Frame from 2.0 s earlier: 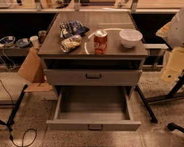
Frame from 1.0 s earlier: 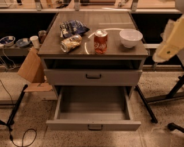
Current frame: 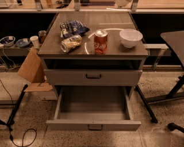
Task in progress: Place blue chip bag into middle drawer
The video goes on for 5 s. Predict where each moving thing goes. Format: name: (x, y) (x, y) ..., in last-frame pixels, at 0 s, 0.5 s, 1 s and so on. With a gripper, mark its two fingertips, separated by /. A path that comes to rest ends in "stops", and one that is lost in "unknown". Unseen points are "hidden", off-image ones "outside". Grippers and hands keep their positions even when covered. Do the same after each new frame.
robot gripper with yellow fingers: (121, 6)/(124, 0) (118, 9)/(121, 0) (114, 21)/(116, 1) (98, 40)/(103, 10) (84, 53)/(91, 17) (77, 51)/(89, 20) (71, 47)/(88, 21) (68, 40)/(88, 18) (67, 37)/(87, 17) (63, 35)/(86, 17) (57, 31)/(83, 16)

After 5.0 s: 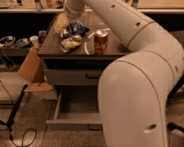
robot gripper with yellow fingers: (57, 31)/(83, 16) (54, 31)/(81, 16) (54, 34)/(82, 21) (55, 34)/(84, 24) (57, 36)/(85, 29) (53, 36)/(83, 29) (54, 36)/(82, 29) (56, 36)/(82, 29) (58, 35)/(81, 29) (59, 35)/(80, 29) (60, 36)/(80, 29)

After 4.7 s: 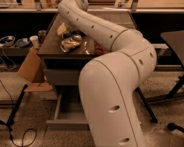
blue chip bag: (73, 29) (74, 29) (74, 28) (74, 28) (75, 28) (76, 26) (78, 23) (80, 19) (82, 15) stops
robot gripper with yellow fingers: (59, 35)/(80, 28) (60, 36)/(80, 30) (64, 37)/(78, 31) (67, 36)/(77, 31) (73, 34)/(76, 30) (76, 31)/(78, 28) (78, 28)/(80, 25) (80, 24)/(82, 21) (81, 21)/(84, 18) (82, 23)/(85, 19) (83, 24)/(86, 20)

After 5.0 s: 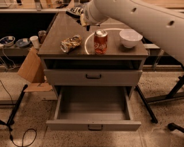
blue chip bag: (83, 16) (80, 14) (78, 12) (80, 17) (80, 29) (79, 42) (79, 55) (80, 66) (80, 69) (77, 78) (72, 87)
robot gripper with yellow fingers: (83, 24)/(86, 20) (81, 24)/(84, 19) (79, 24)/(82, 19) (81, 29)/(84, 24) (81, 40)/(84, 35) (80, 52)/(83, 47) (79, 64)/(82, 59) (80, 73)/(82, 68) (80, 76)/(82, 71) (76, 86)/(79, 82) (72, 94)/(74, 90)

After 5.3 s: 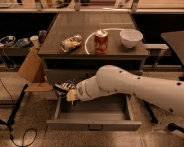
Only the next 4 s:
blue chip bag: (68, 92) (64, 95) (62, 98) (62, 100) (64, 101) (67, 101) (69, 101) (70, 101) (71, 101)
robot gripper with yellow fingers: (68, 99)/(70, 95) (63, 102)/(65, 98) (61, 104)/(64, 100) (61, 106)/(64, 102) (62, 107)/(65, 103) (65, 106)/(68, 103) (67, 106)/(69, 103) (67, 106)/(70, 102) (68, 106)/(71, 102)

